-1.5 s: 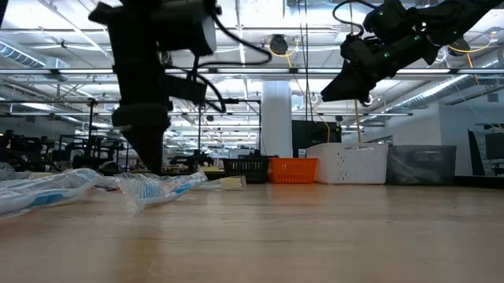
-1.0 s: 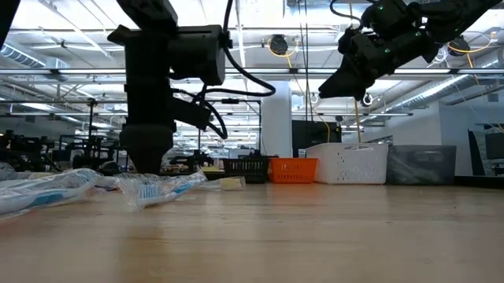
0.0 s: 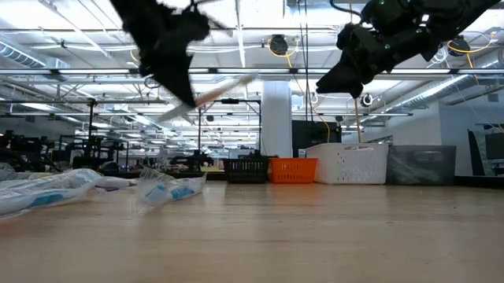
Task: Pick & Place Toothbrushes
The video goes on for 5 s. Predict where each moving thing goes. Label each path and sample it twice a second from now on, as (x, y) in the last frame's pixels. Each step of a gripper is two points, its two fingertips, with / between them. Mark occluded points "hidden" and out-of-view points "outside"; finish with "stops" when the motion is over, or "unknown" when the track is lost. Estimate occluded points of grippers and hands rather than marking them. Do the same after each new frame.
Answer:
wrapped orange toothbrush: (207, 97) (240, 62) (273, 26) (288, 31) (289, 35) (287, 48) (270, 83) (252, 115) (253, 134) hidden hidden
robot's left gripper: (195, 107)/(196, 107) (258, 53)/(258, 53) (272, 31)/(272, 31) (289, 42)/(289, 42) (287, 46)/(289, 44) (259, 55)/(263, 54) (254, 58)/(260, 54) (253, 56)/(258, 51) (245, 66)/(251, 62) (240, 72)/(246, 68) (224, 87)/(230, 84)
robot's right gripper: (317, 85)/(317, 90) (306, 42)/(304, 50) (295, 14)/(292, 24) (286, 18)/(284, 25) (286, 23)/(286, 24) (287, 40)/(286, 41) (267, 85)/(267, 86) (247, 118)/(247, 118) (253, 142)/(253, 142) (252, 144)/(254, 146) (249, 143)/(253, 147)

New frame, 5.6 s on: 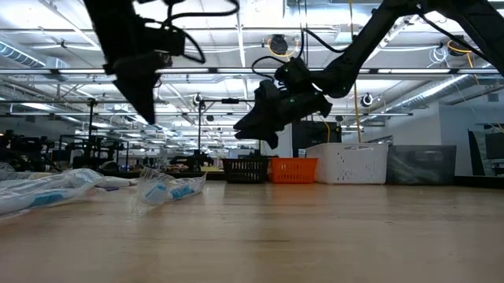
wrapped purple toothbrush: (87, 182) (87, 182) (87, 182) (88, 182) (104, 149) (135, 105) (166, 82) (181, 79) (192, 78) (197, 73) (201, 68)
robot's left gripper: (149, 120)/(152, 124) (97, 161)/(94, 168) (86, 185)/(82, 191) (89, 186)/(89, 186) (118, 146)/(118, 146) (150, 96)/(150, 96) (179, 69)/(179, 69) (189, 69)/(189, 69) (204, 69)/(204, 68) (197, 51)/(197, 51) (205, 57)/(206, 57)
robot's right gripper: (235, 129)/(236, 136) (222, 102)/(219, 114) (218, 79)/(214, 92) (223, 91)/(218, 104) (223, 91)/(218, 104) (217, 79)/(213, 92) (210, 40)/(205, 52) (206, 36)/(202, 48) (205, 27)/(202, 39) (207, 43)/(203, 54) (207, 24)/(204, 35)

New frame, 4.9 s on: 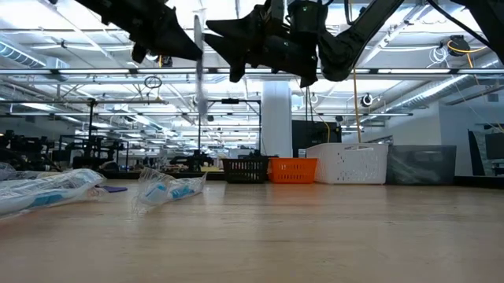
wrapped purple toothbrush: (200, 68) (207, 68) (213, 61) (215, 61) (227, 66) (284, 80) (340, 106) (356, 127) (356, 140) hidden hidden
robot's left gripper: (202, 57)/(202, 57) (206, 57)/(206, 57) (209, 51)/(209, 51) (210, 49)/(211, 48) (207, 50)/(213, 42) (202, 51)/(207, 40) (202, 50)/(207, 40) (202, 50)/(207, 40) (201, 52)/(206, 42) (198, 58)/(203, 47) (186, 121)/(197, 108)
robot's right gripper: (208, 23)/(204, 34) (211, 29)/(207, 40) (204, 24)/(201, 35) (201, 35)/(200, 36) (206, 41)/(205, 43) (267, 62)/(268, 63) (331, 98)/(332, 99) (342, 108)/(343, 108) (341, 117)/(344, 118) (336, 115)/(342, 117) (322, 104)/(326, 108)

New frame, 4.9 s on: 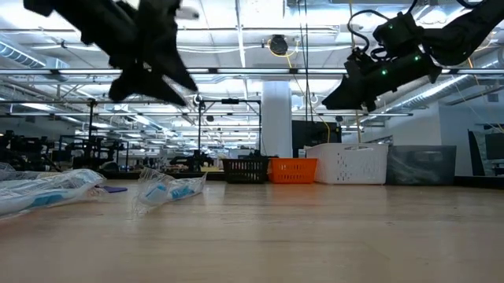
wrapped blue toothbrush: (171, 190) (171, 190) (171, 190) (164, 189) (193, 157) (275, 79) (287, 67) (296, 57) (297, 61) (296, 67) (295, 81)
robot's left gripper: (187, 105)/(197, 92) (178, 175)/(193, 164) (176, 189)/(193, 178) (181, 200)/(194, 195) (220, 166)/(221, 166) (291, 69)/(292, 68) (302, 54)/(302, 53) (308, 43)/(309, 42) (306, 44)/(309, 42) (296, 43)/(307, 37) (257, 51)/(267, 44)
robot's right gripper: (323, 104)/(327, 108) (322, 104)/(326, 108) (322, 104)/(326, 108) (323, 105)/(326, 109) (322, 104)/(325, 109) (318, 71)/(315, 80) (319, 48)/(313, 59) (313, 26)/(307, 37) (310, 27)/(309, 29) (309, 30)/(309, 32) (305, 61)/(305, 62)

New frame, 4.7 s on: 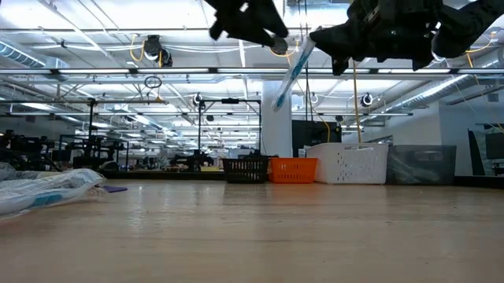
wrapped blue toothbrush: (295, 70) (294, 89) (293, 107) (295, 119) (298, 125) (298, 127) hidden hidden hidden hidden hidden
robot's left gripper: (275, 42)/(287, 34) (252, 54)/(262, 48) (250, 56)/(258, 50) (246, 61)/(253, 57) (245, 62)/(253, 58) (245, 62)/(253, 58) (245, 62)/(253, 58) (245, 62)/(253, 58) (205, 88)/(213, 86) (107, 121)/(117, 124) (40, 147)/(52, 154)
robot's right gripper: (308, 37)/(308, 39) (300, 75)/(300, 75) (286, 100)/(287, 100) (293, 113)/(294, 113) (295, 117)/(296, 117) (295, 117)/(296, 117) (293, 115)/(297, 116) (288, 118)/(293, 119) (282, 126)/(286, 129) (270, 120)/(271, 126) (266, 109)/(264, 116)

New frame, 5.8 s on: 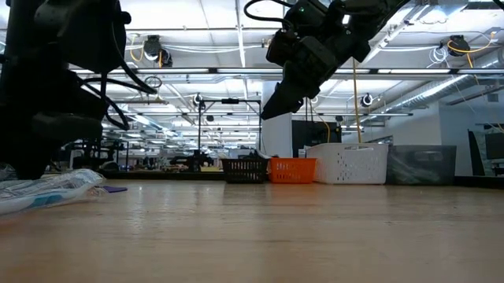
wrapped orange toothbrush: (14, 183) (9, 181) (79, 120) (169, 82) (206, 68) (220, 58) (225, 52) (234, 52) (243, 70) (253, 89) (260, 104)
robot's left gripper: (7, 176)/(20, 185) (5, 176)/(6, 176) (109, 103)/(109, 103) (188, 59)/(188, 59) (222, 45)/(222, 45) (230, 37)/(230, 37) (233, 32)/(233, 32) (243, 23)/(243, 23) (241, 26)/(242, 25) (209, 37)/(216, 36) (202, 48)/(210, 46)
robot's right gripper: (266, 108)/(263, 116) (264, 106)/(261, 114) (262, 104)/(259, 112) (242, 79)/(241, 87) (228, 43)/(226, 54) (227, 41)/(225, 52) (231, 49)/(231, 60) (230, 43)/(230, 50) (231, 52)/(231, 53) (246, 90)/(247, 90) (260, 103)/(261, 103)

